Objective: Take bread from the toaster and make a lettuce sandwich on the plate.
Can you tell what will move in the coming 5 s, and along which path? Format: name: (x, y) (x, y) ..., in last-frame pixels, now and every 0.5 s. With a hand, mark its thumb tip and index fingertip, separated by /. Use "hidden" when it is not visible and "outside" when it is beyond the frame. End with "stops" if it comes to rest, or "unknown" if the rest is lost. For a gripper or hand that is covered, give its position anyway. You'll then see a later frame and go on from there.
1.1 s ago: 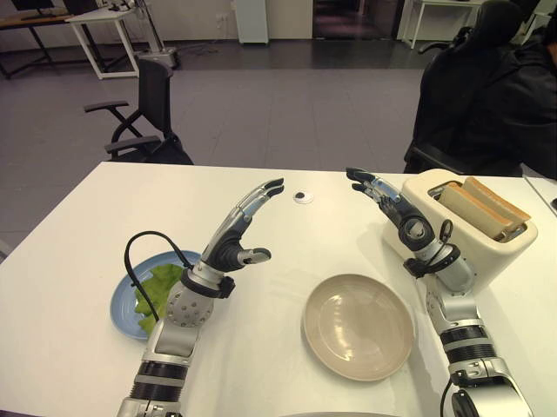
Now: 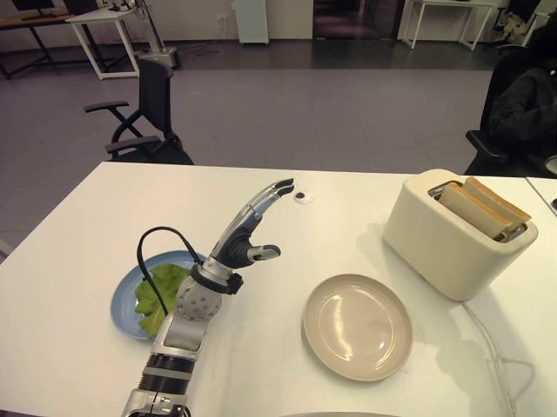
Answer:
toast slice: (489, 214) (493, 212) (503, 156) (409, 274) (354, 313) (355, 322) stops
green lettuce leaf: (163, 297) (163, 297) (163, 297) (163, 297) (161, 299) (148, 312) (145, 314) (146, 308) (171, 284) (225, 280) (286, 296)
blue plate: (164, 295) (164, 295) (164, 295) (164, 295) (164, 295) (157, 302) stops
left robot hand: (278, 252)/(293, 188) (281, 251)/(296, 188) (278, 250)/(292, 186) (198, 276)/(197, 224) (173, 307)/(168, 274) (156, 310)/(160, 290) (168, 306)/(161, 269) (166, 305)/(164, 275) (174, 286)/(179, 262) (224, 286)/(231, 261) (289, 307)/(300, 282)
right robot hand: outside (517, 229)/(513, 198) (547, 166)/(553, 154) (432, 254)/(414, 243) (362, 286)/(345, 273) (351, 280)/(320, 269) (356, 270)/(317, 260) (357, 269)/(318, 259) (357, 268)/(319, 256) (366, 263)/(328, 245) (382, 256)/(342, 233)

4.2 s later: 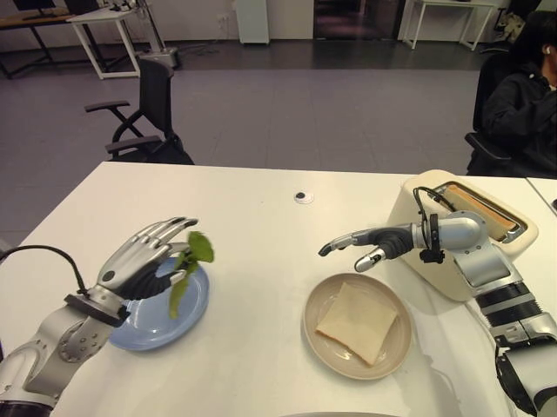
toast slice: (357, 323) (357, 323) (357, 323) (357, 323) (357, 323) (357, 323) (357, 323) (357, 323) (357, 323) (357, 323) (349, 308)
toast slice: (473, 222) (473, 222) (473, 222) (474, 218) (481, 199) (489, 179) (425, 242) (359, 311) (355, 320) (352, 321) (344, 305)
green lettuce leaf: (188, 270) (249, 286) (310, 302) (359, 314) (359, 314) (359, 314) (359, 314) (358, 315) (358, 315) (358, 315) (350, 299)
beige plate: (358, 327) (358, 327) (358, 327) (358, 327) (358, 327) (358, 327) (358, 327) (358, 327) (358, 327) (358, 327) (350, 310)
left robot hand: (184, 274)/(189, 249) (250, 295)/(259, 269) (315, 316)/(328, 290) (362, 328)/(378, 298) (335, 304)/(349, 261) (308, 280)/(319, 223) (315, 328)/(340, 258) (327, 385)/(365, 307) (319, 393)/(355, 325) (300, 377)/(321, 321) (281, 378)/(285, 373)
right robot hand: (357, 268)/(320, 253) (372, 260)/(334, 240) (388, 253)/(348, 228) (410, 241)/(372, 212) (457, 209)/(442, 184) (504, 178)/(511, 156) (442, 226)/(438, 207) (368, 281)/(347, 267) (371, 283)/(340, 271) (426, 292)/(390, 266) (431, 374)/(419, 372)

